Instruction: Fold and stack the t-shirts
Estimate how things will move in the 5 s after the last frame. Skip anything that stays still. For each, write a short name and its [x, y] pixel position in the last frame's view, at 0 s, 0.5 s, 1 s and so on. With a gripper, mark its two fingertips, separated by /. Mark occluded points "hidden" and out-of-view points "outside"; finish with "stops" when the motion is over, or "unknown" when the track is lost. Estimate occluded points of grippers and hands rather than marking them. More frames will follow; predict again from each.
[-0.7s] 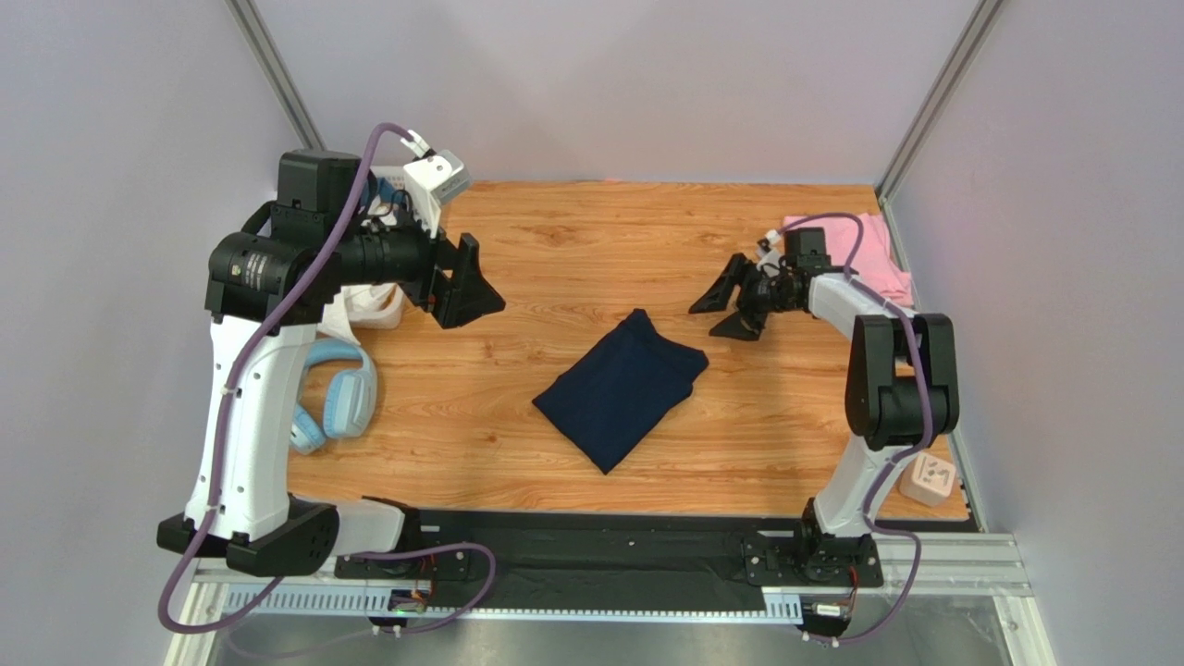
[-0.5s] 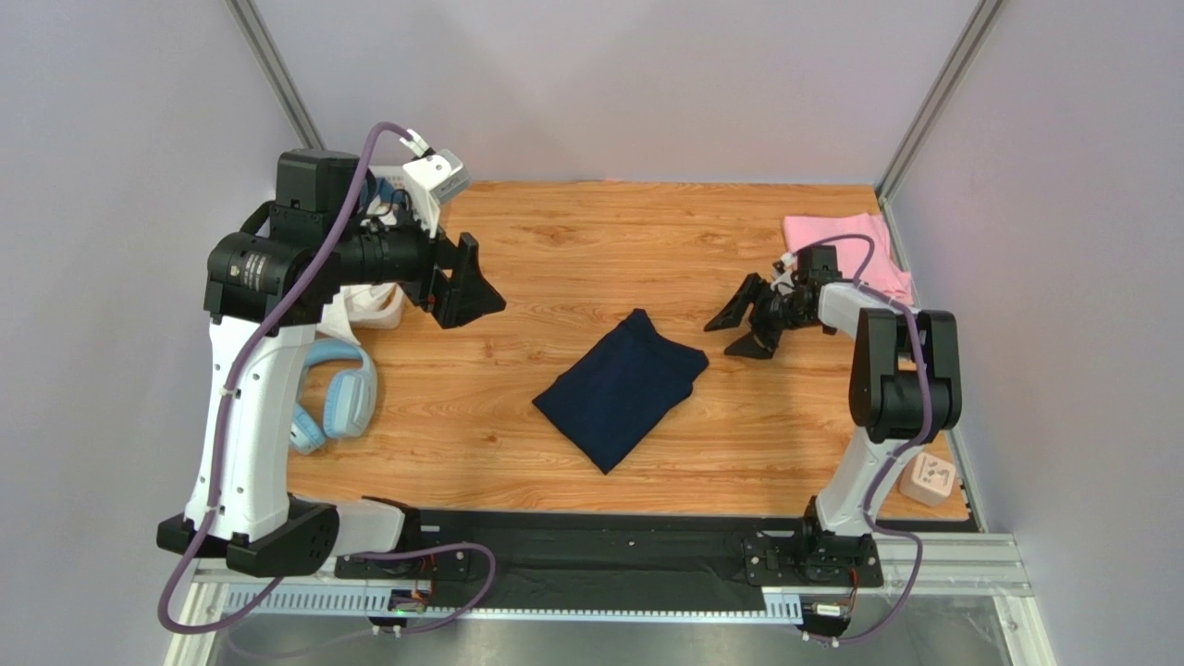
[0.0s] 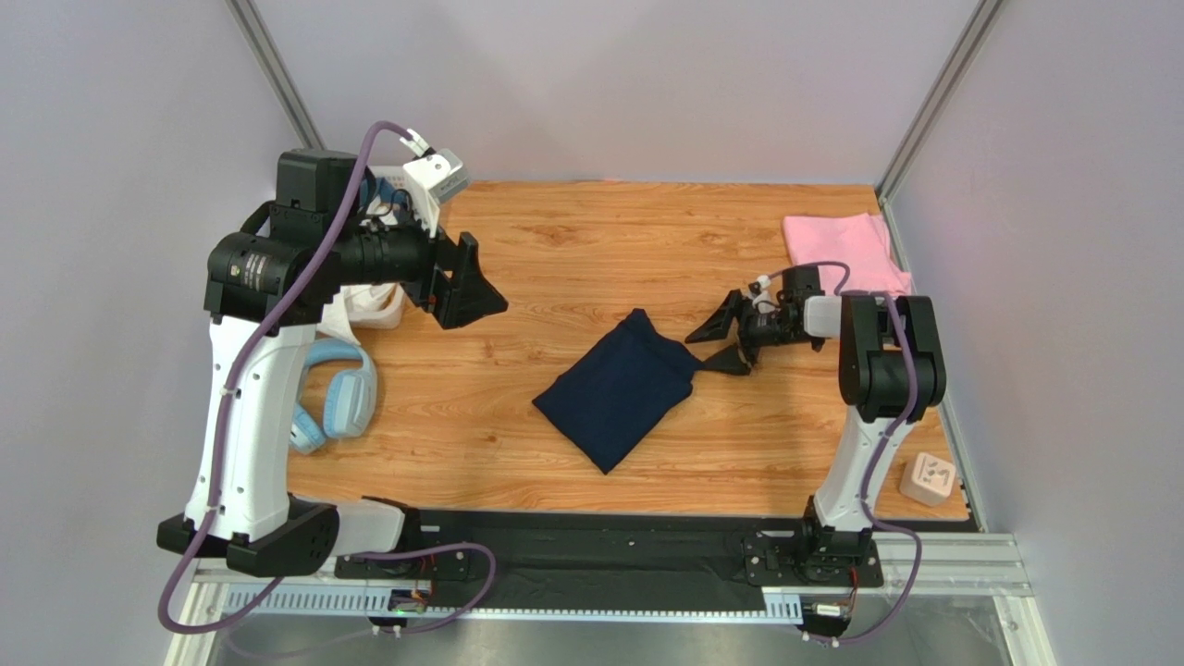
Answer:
navy folded t-shirt: [620, 388] [620, 388] [615, 388] [609, 378] [642, 315] [698, 256] [735, 219] [779, 212] [798, 214] [847, 207] [853, 231]
robot's left gripper: [473, 264]/[507, 302] [474, 265]/[508, 302] [473, 265]/[508, 302] [469, 268]/[504, 306] [456, 289]/[494, 327] [433, 282]/[473, 316] stops
robot's right gripper: [685, 342]/[698, 366] [668, 368]/[682, 391] [657, 382]/[667, 395] [656, 383]/[656, 383] [673, 293]/[673, 293] [751, 254]/[751, 254] [771, 198]/[771, 198] [839, 206]/[839, 206] [844, 214]/[844, 214] [896, 179]/[896, 179] [890, 225]/[890, 225]

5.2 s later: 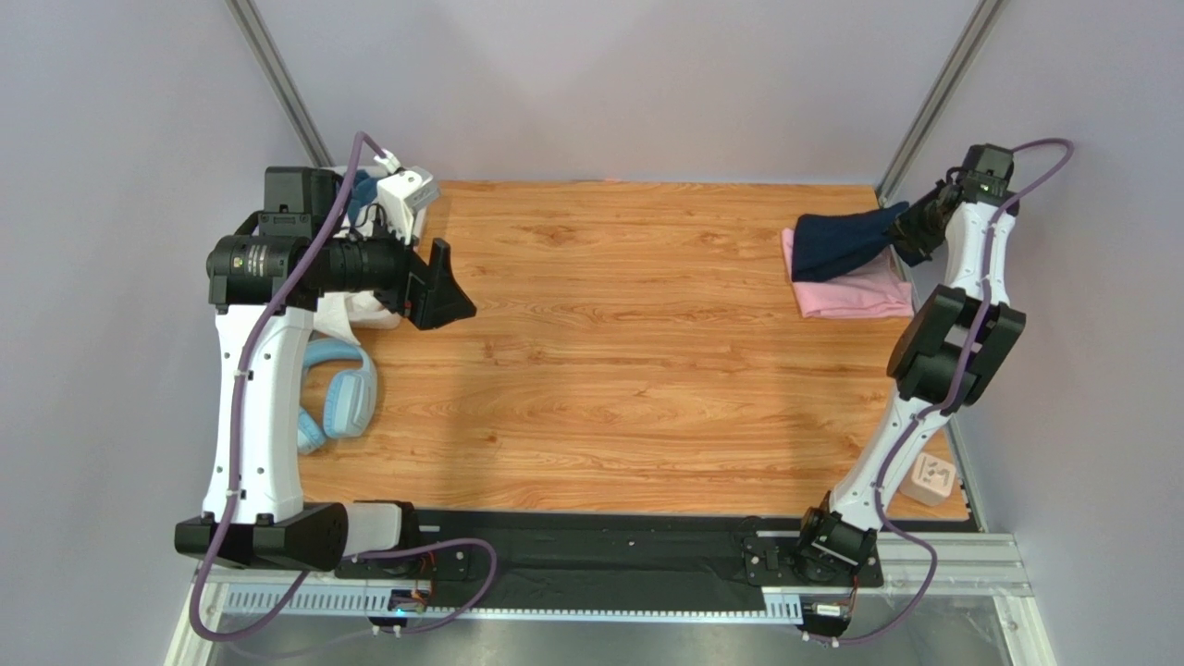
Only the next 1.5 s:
navy folded t-shirt: [847, 242] [844, 250] [844, 253] [809, 261]
pink folded t-shirt: [847, 272] [840, 270] [840, 270] [806, 281]
robot's right gripper: [886, 234]/[890, 240] [804, 289]/[836, 316] [811, 209]/[831, 236] [758, 262]/[777, 289]

